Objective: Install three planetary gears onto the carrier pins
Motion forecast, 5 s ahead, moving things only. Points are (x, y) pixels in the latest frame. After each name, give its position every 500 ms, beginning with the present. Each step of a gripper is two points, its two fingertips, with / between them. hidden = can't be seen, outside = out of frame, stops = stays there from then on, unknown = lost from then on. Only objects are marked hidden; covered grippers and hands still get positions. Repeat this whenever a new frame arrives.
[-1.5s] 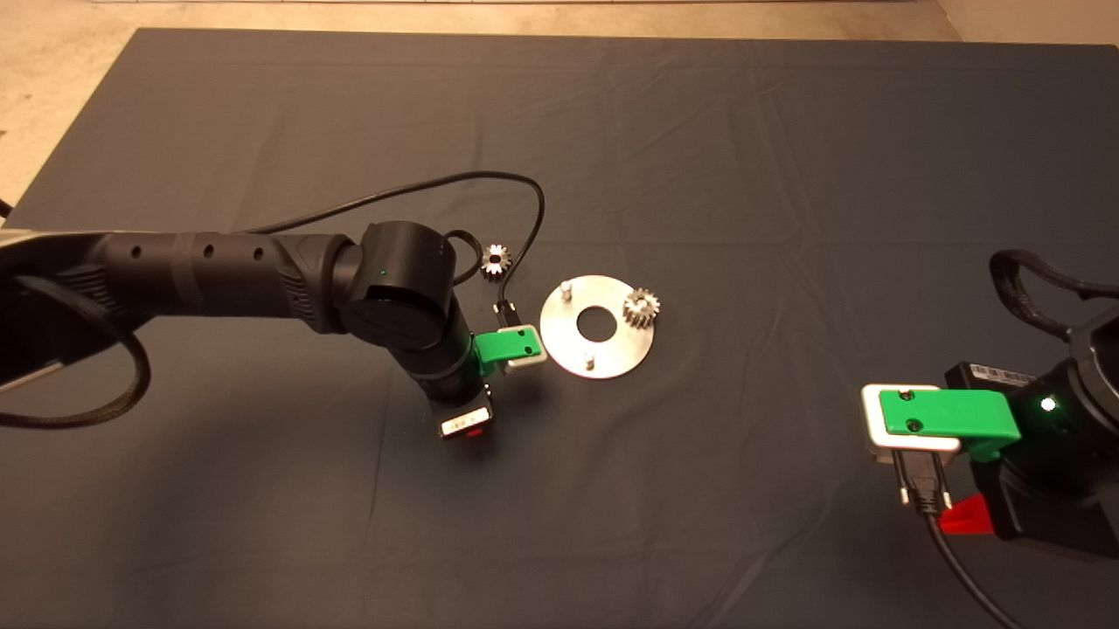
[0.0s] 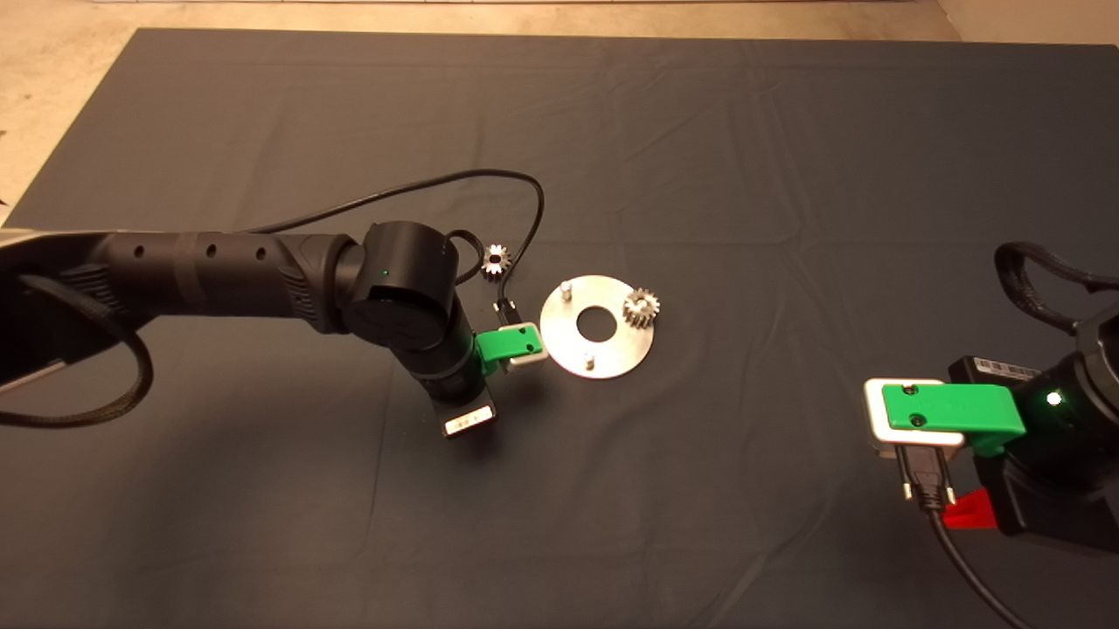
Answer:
robot's left gripper: (466, 390)/(478, 421) (466, 392)/(478, 418) (467, 392)/(477, 417) (467, 379)/(476, 401) (486, 349)/(496, 371) (519, 316)/(530, 337) (555, 310)/(566, 332) (567, 309)/(578, 332) (570, 311)/(581, 333) (578, 317)/(589, 340) (580, 318)/(591, 341)
robot's right gripper: (939, 517)/(926, 465) (940, 517)/(926, 465) (941, 513)/(928, 461) (942, 507)/(929, 455) (942, 504)/(930, 452) (939, 500)/(927, 449) (938, 497)/(926, 446) (939, 491)/(928, 441) (941, 483)/(930, 432) stops

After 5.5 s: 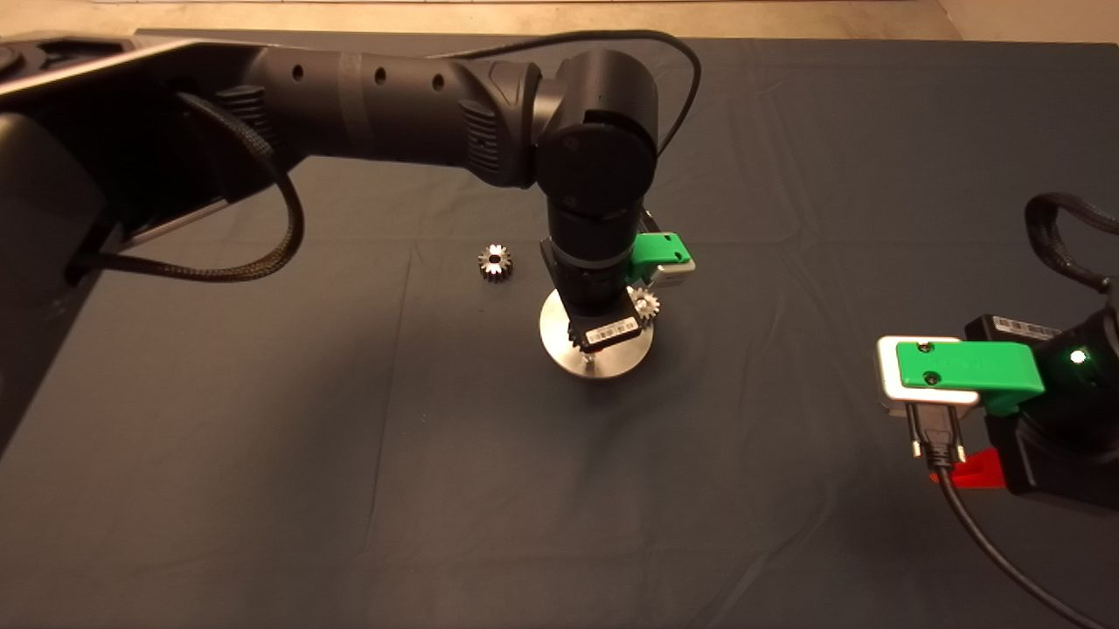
small silver gear: (587, 335) (589, 355) (588, 352) (587, 345) (606, 342) (610, 341) (607, 348) (600, 348) stops
robot's left gripper: (582, 320)/(594, 342) (586, 348)/(597, 370) (583, 340)/(595, 361) (584, 330)/(595, 351) (602, 331)/(614, 352) (606, 332)/(618, 353) (604, 339)/(616, 360) (596, 335)/(607, 356) stops
robot's right gripper: (942, 476)/(932, 425) (942, 476)/(932, 425) (947, 466)/(938, 416) (949, 461)/(941, 411) (948, 437)/(942, 388) (953, 427)/(947, 378) (955, 423)/(950, 374) (962, 421)/(957, 372) (968, 414)/(964, 365) (981, 409)/(978, 360) (989, 406)/(986, 356)

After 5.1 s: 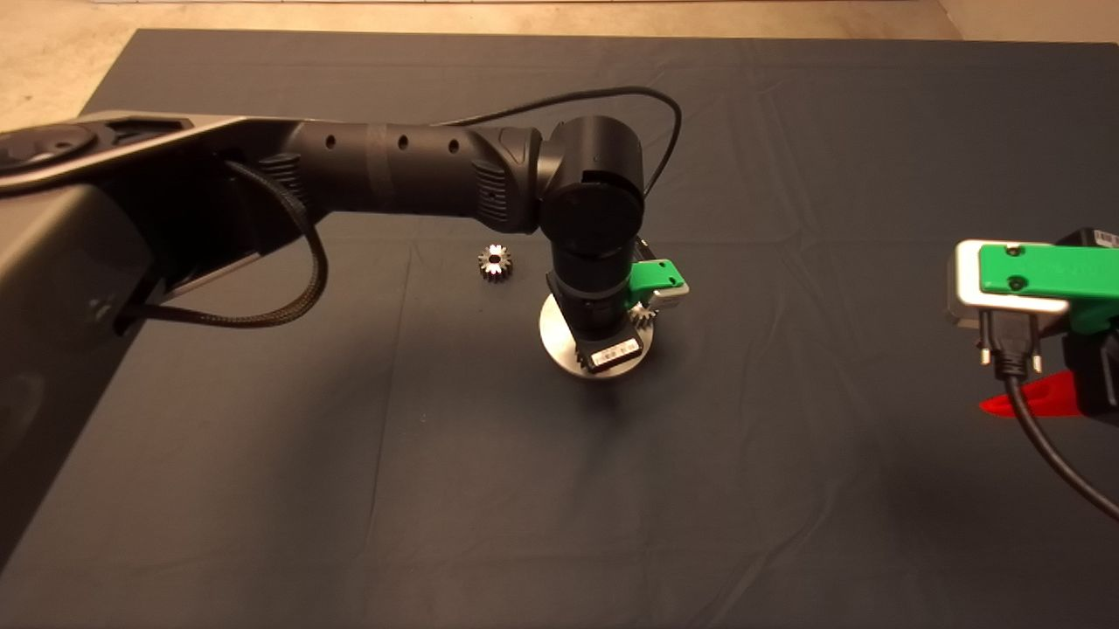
robot's left gripper: (589, 342)/(600, 362) (589, 345)/(601, 366) (589, 343)/(600, 363) (589, 340)/(600, 360) (586, 340)/(597, 360) (583, 342)/(593, 362) (583, 342)/(593, 362) (583, 341)/(594, 363) (580, 337)/(594, 365) (575, 330)/(594, 365) (564, 325)/(584, 362)
robot's right gripper: (992, 403)/(989, 353) (998, 401)/(995, 350) (1003, 400)/(1000, 348) (1006, 399)/(1003, 348) (1011, 394)/(1008, 342) (1013, 390)/(1011, 338) stops

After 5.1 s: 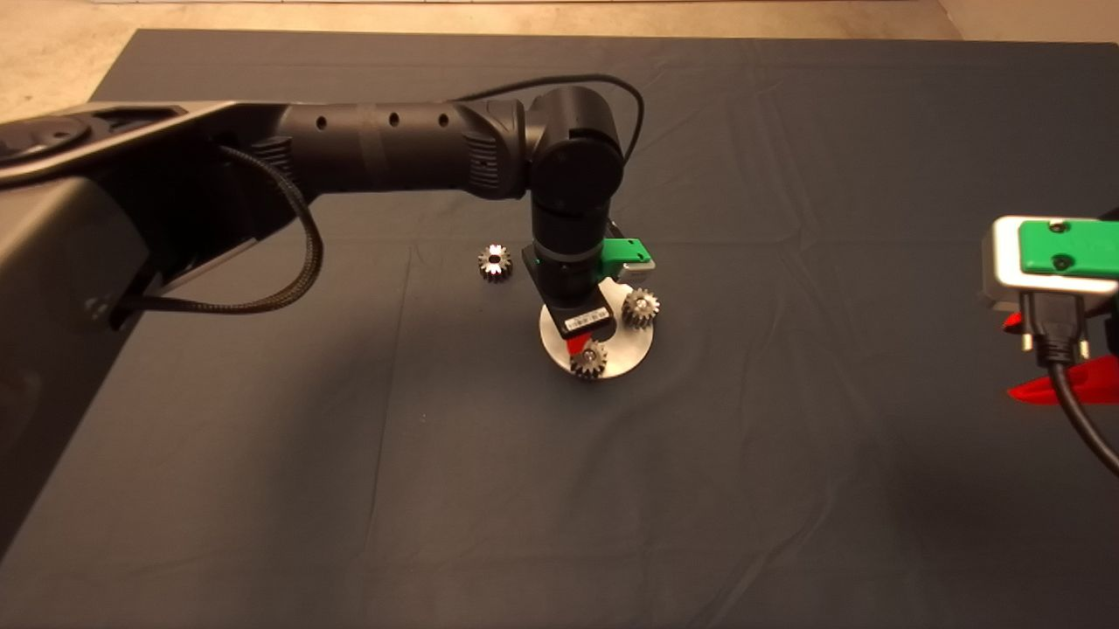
robot's left gripper: (558, 316)/(579, 352) (544, 278)/(564, 312) (532, 258)/(552, 292) (514, 247)/(533, 280) (496, 242)/(516, 275) (487, 230)/(507, 263) (483, 228)/(503, 260) (486, 231)/(507, 262) (492, 242)/(513, 273) (496, 248)/(517, 278) (496, 255)/(516, 286)

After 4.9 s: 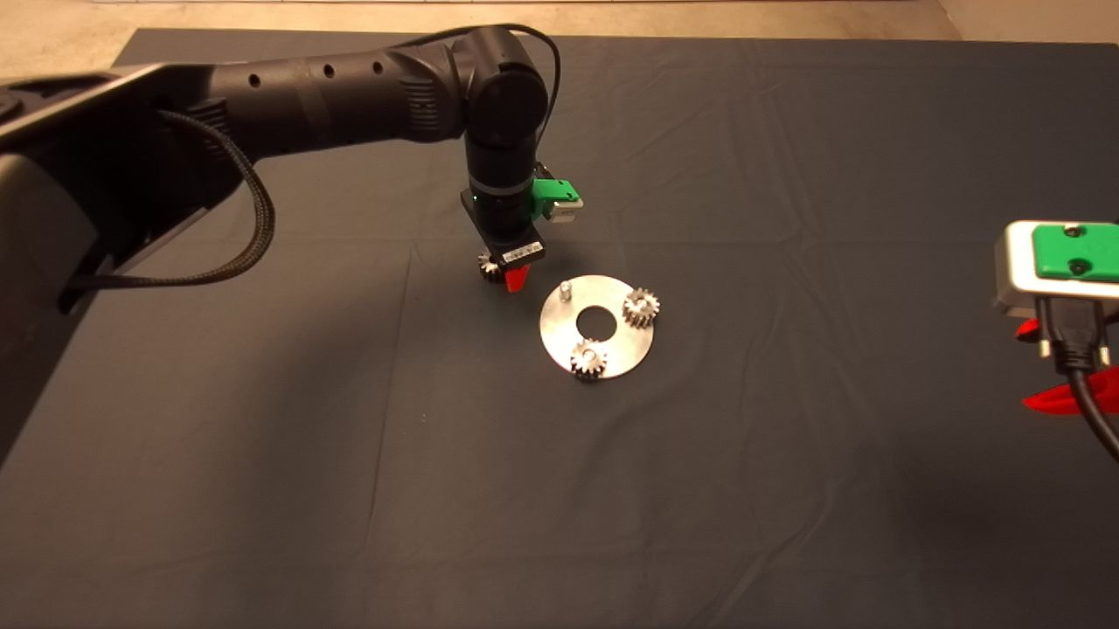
robot's right gripper: (1037, 399)/(1031, 345) (1040, 404)/(1034, 350) (1043, 409)/(1036, 354) (1047, 412)/(1039, 357) (1054, 413)/(1045, 357) (1055, 414)/(1046, 358) stops

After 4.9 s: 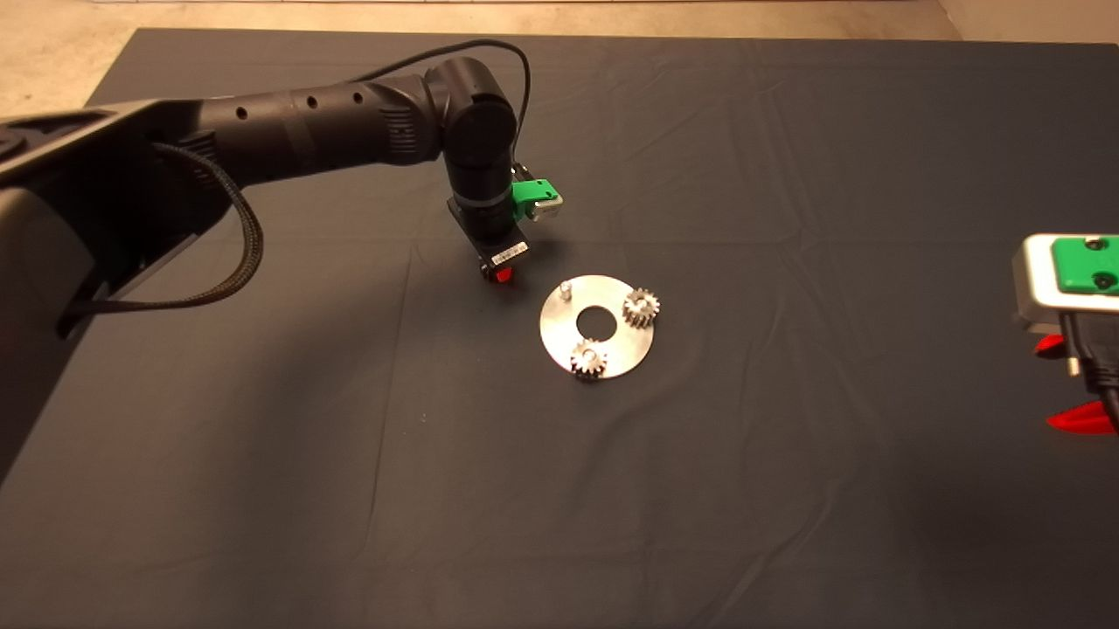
small silver gear: (497, 264) (497, 264) (518, 242) (547, 243) (565, 257) (568, 275) (568, 278) (568, 280) (568, 286) stops
robot's left gripper: (492, 258)/(505, 275) (492, 259)/(504, 275) (506, 242)/(517, 259) (541, 228)/(553, 247) (562, 245)/(574, 264) (564, 268)/(576, 286) (565, 267)/(576, 285) (562, 261)/(573, 279) (563, 291)/(573, 309) (563, 287)/(573, 305) (563, 280)/(572, 298)
robot's right gripper: (1062, 419)/(1052, 362) (1063, 419)/(1052, 362) (1063, 418)/(1053, 361) (1064, 418)/(1053, 361) (1065, 418)/(1055, 361) (1079, 439)/(1065, 380) (1101, 481)/(1080, 417) (1093, 527)/(1067, 463) stops

